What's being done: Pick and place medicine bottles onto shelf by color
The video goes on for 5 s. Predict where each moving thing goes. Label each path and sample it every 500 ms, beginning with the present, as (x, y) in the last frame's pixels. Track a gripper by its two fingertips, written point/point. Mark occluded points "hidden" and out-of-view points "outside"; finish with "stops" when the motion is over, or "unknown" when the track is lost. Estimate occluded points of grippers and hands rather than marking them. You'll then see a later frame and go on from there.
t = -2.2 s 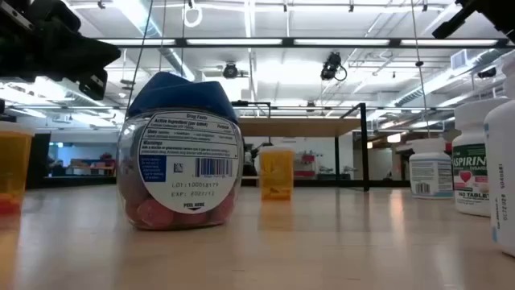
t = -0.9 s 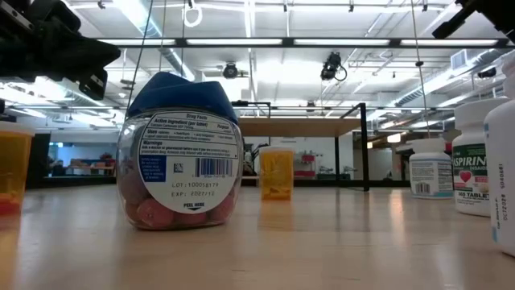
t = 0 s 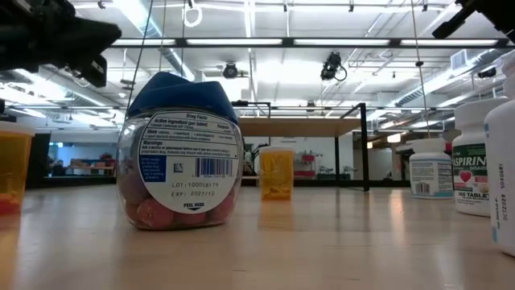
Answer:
robot's left gripper: (121, 33)/(118, 29) outside outside outside outside outside outside outside outside outside outside
robot's right gripper: outside outside outside outside/(330, 1) outside outside (365, 60)/(375, 72) (408, 110)/(414, 115) (421, 135)/(436, 136) (422, 145)/(440, 145) (418, 151)/(435, 152)

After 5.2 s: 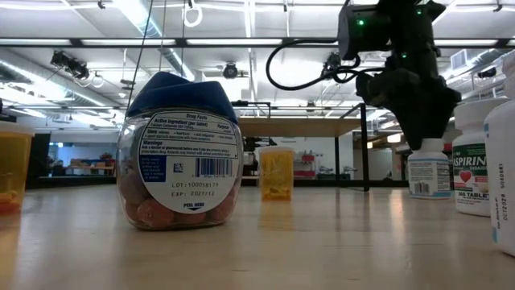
white medicine bottle with blue label: (429, 169) (431, 166) (419, 144) (354, 66) (314, 68) (325, 91) (327, 103) (323, 106) stops
robot's right gripper: (416, 151)/(433, 152) (419, 151)/(431, 152) (414, 128)/(426, 132) (351, 38)/(364, 49) (302, 58)/(312, 65) (320, 86)/(330, 88) (319, 90)/(328, 93) (317, 99)/(328, 101) stops

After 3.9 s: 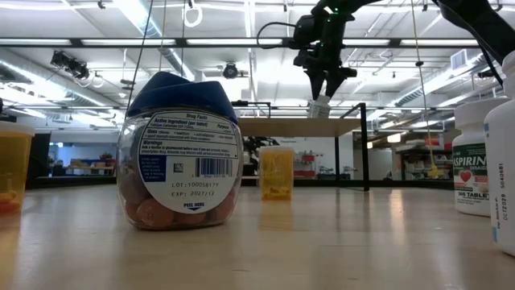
robot's left gripper: outside outside outside outside outside outside (152, 5)/outside (136, 34)/(143, 13) (165, 72)/(176, 59) (186, 89)/(191, 72) (175, 132)/(181, 120)
robot's right gripper: (315, 99)/(325, 101) (316, 99)/(327, 101) (316, 99)/(328, 101) (314, 99)/(327, 102) (315, 100)/(329, 101) (312, 93)/(326, 94) (297, 60)/(313, 65) (279, 20)/(300, 32) outside/(318, 15) outside outside

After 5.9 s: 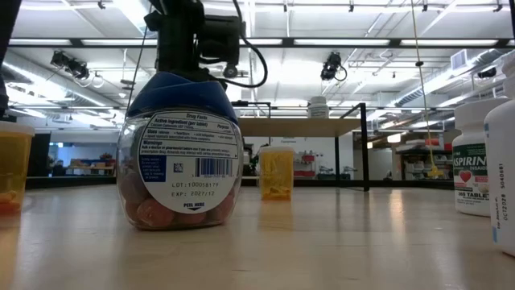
robot's left gripper: (168, 153)/(179, 150) (171, 159)/(179, 157) (175, 158)/(179, 158) (174, 158)/(177, 158) (160, 157)/(161, 157) (190, 104)/(192, 96) (213, 74)/(216, 69) (197, 88)/(199, 87) (198, 90)/(200, 89) (197, 99)/(211, 94) (202, 112)/(218, 107)

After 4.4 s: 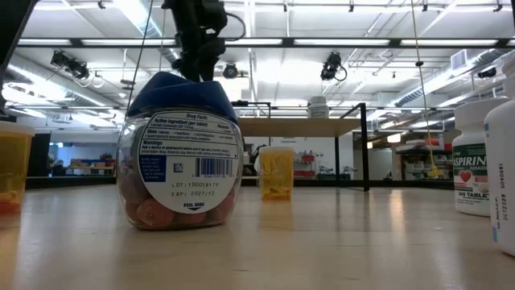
amber pill bottle: hidden hidden hidden hidden (243, 60) (259, 39) (263, 36) (264, 38) (267, 38) hidden (23, 182)
robot's left gripper: (200, 94)/(211, 91) (202, 110)/(219, 105) (201, 119)/(217, 116) (208, 118)/(218, 115) (239, 68)/(243, 59) (257, 36)/(259, 27) (255, 40)/(258, 32) (262, 36)/(265, 27) (266, 32)/(268, 24) (240, 52)/(242, 44) (200, 30)/(201, 18)
robot's right gripper: outside outside outside outside outside outside/(306, 14) (277, 12)/(293, 33) (270, 8)/(285, 32) (270, 12)/(286, 36) (283, 18)/(301, 40) (289, 21)/(310, 40)

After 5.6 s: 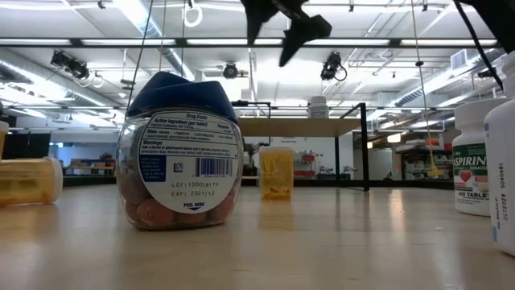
robot's right gripper: (252, 46)/(282, 66) (259, 69)/(289, 83) (273, 108)/(306, 119) (264, 132)/(305, 142) (253, 135)/(295, 146) (255, 147)/(298, 158) (259, 148)/(295, 158) (259, 148)/(295, 158) (278, 167)/(310, 173) (272, 167)/(304, 174) (277, 168)/(300, 173)

